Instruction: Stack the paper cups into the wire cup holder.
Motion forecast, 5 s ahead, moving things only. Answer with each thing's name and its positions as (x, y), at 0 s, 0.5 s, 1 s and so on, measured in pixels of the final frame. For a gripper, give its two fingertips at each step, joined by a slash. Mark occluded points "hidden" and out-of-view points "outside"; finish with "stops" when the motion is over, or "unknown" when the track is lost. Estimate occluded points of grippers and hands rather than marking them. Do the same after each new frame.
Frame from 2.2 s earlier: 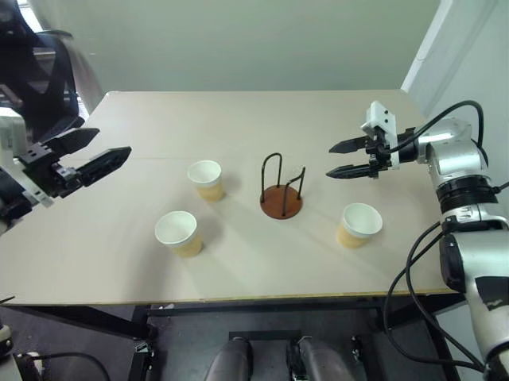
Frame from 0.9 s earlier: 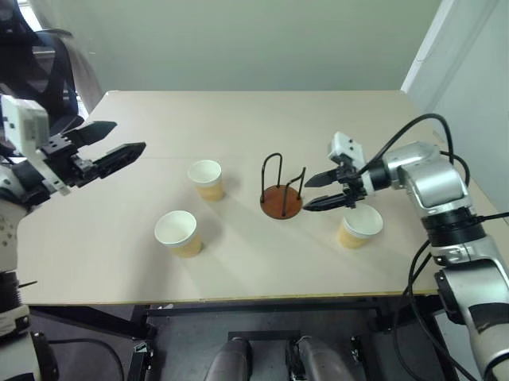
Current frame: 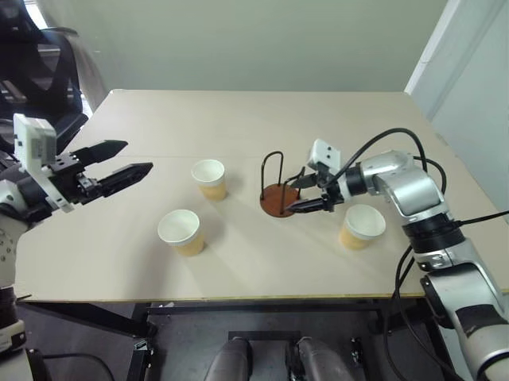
wire cup holder with wooden base: (280, 189) (275, 184) (271, 183) (269, 182) (268, 185) (268, 210) (259, 219) stops
left gripper: (128, 143)/(154, 164) (128, 140)/(154, 162) (128, 139)/(154, 161) (130, 139)/(155, 161) (135, 139)/(160, 163) (139, 141)/(161, 165) (139, 143)/(161, 167) (140, 143)/(162, 168) (140, 142)/(163, 167) (141, 140)/(165, 164) (154, 141)/(173, 167)
right gripper: (289, 186)/(285, 209) (280, 178)/(274, 200) (271, 181)/(266, 192) (269, 183)/(267, 186) (274, 185)/(274, 189) (278, 208)/(280, 214) (270, 217)/(272, 224) (270, 213)/(276, 225) (273, 205)/(282, 225) (276, 195)/(286, 223) (287, 189)/(297, 216)

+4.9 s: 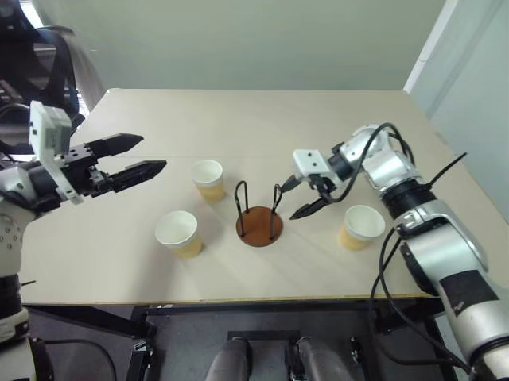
yellow paper cup: (360, 226) (360, 226) (360, 226) (363, 227) (365, 224) (352, 206) (327, 171) (305, 145) (284, 148) (271, 159) (266, 177)
left gripper: (144, 137)/(167, 162) (192, 154)/(199, 186) (203, 151)/(205, 187) (204, 150)/(206, 187) (192, 157)/(195, 195) (179, 170)/(181, 207) (173, 175)/(174, 212) (180, 178)/(180, 214) (183, 178)/(183, 213) stops
right gripper: (278, 193)/(289, 219) (323, 175)/(332, 202) (360, 208)/(378, 239) (359, 222)/(376, 250) (368, 221)/(378, 241) (361, 209)/(360, 218) (338, 175)/(337, 186) (318, 150)/(316, 162) (297, 152)/(295, 166) (284, 163)/(283, 176) (280, 174)/(282, 189)

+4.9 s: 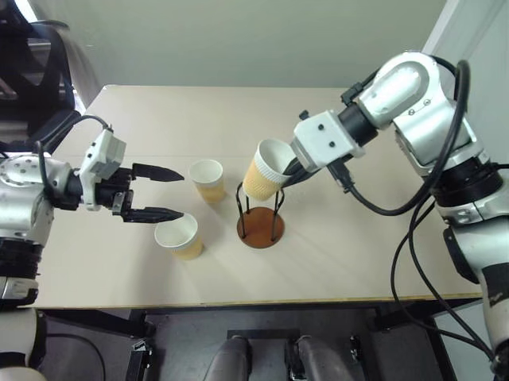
yellow paper cup: (268, 169) (258, 210) (260, 213) stops
left gripper: (185, 179)/(185, 214) (184, 181)/(183, 217) (175, 169)/(180, 205) (170, 161)/(178, 195) (178, 150)/(186, 186) (187, 151)/(189, 187) (188, 167)/(184, 201) (197, 166)/(194, 200) (203, 169)/(199, 201) (208, 171)/(205, 200) (205, 185)/(205, 193)
right gripper: (282, 173)/(282, 187) (269, 180)/(283, 200) (253, 155)/(275, 200) (282, 139)/(293, 182) (300, 133)/(308, 174) (311, 135)/(318, 174) stops

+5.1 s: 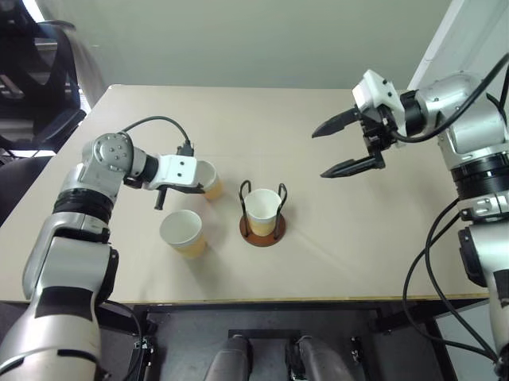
yellow paper cup: (204, 180) (207, 170) (211, 156) (215, 143) (231, 147) (247, 152) (250, 163) (252, 180) (250, 183) (254, 192) (258, 207)
left gripper: (204, 188)/(205, 192) (206, 177)/(208, 183) (208, 163)/(211, 170) (210, 148)/(214, 157) (225, 151)/(228, 161) (239, 155)/(243, 167) (243, 166)/(245, 177) (245, 182)/(247, 193) (243, 187)/(245, 196) (252, 184)/(246, 200) (260, 177)/(242, 206)
right gripper: (311, 137)/(320, 175) (313, 130)/(322, 170) (317, 129)/(325, 168) (321, 127)/(328, 167) (333, 129)/(343, 169) (342, 133)/(356, 175) (342, 135)/(356, 176) stops

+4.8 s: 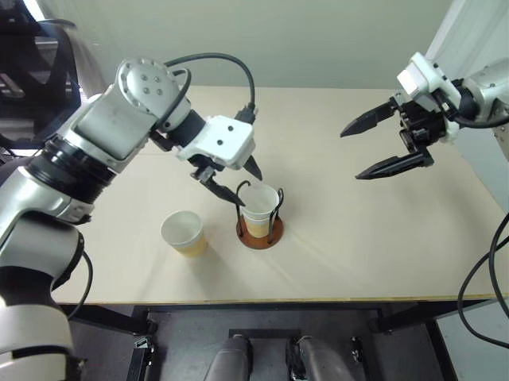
yellow paper cup: (184, 233) (184, 233) (183, 234) (182, 235) (180, 236) (180, 237) (180, 237) (180, 237) (176, 238) (175, 231) (177, 217)
left gripper: (262, 180)/(246, 206) (257, 171)/(237, 207) (243, 165)/(224, 207) (219, 172)/(201, 216) (197, 192)/(173, 237) (173, 219)/(143, 263) (161, 229)/(132, 271) (171, 231)/(143, 271) (166, 244)/(159, 256) (167, 239)/(164, 244) (169, 224)/(166, 229)
right gripper: (340, 136)/(355, 177) (338, 137)/(353, 178) (333, 136)/(348, 177) (328, 138)/(344, 179) stops

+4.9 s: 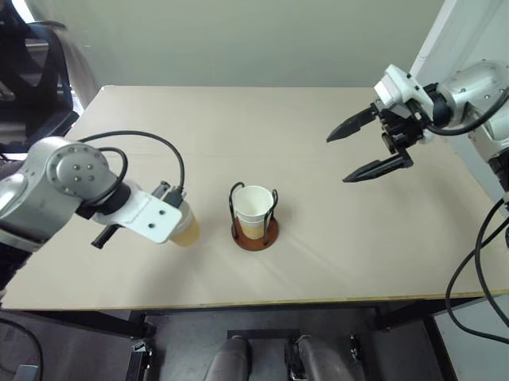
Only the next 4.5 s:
yellow paper cup: (176, 221) (180, 200) (178, 205) (197, 181) (222, 149) (238, 148) (250, 160) (252, 173) (244, 181) (251, 202)
left gripper: (168, 229)/(165, 233) (173, 206)/(170, 211) (171, 211)/(168, 216) (189, 187)/(189, 194) (213, 156)/(215, 167) (229, 154)/(230, 165) (240, 164)/(241, 176) (240, 175)/(240, 187) (232, 183)/(231, 193) (243, 179)/(222, 206)
right gripper: (326, 141)/(342, 181) (327, 143)/(343, 182) (322, 123)/(335, 165) (323, 117)/(336, 159) (326, 113)/(338, 156) (331, 111)/(342, 154) stops

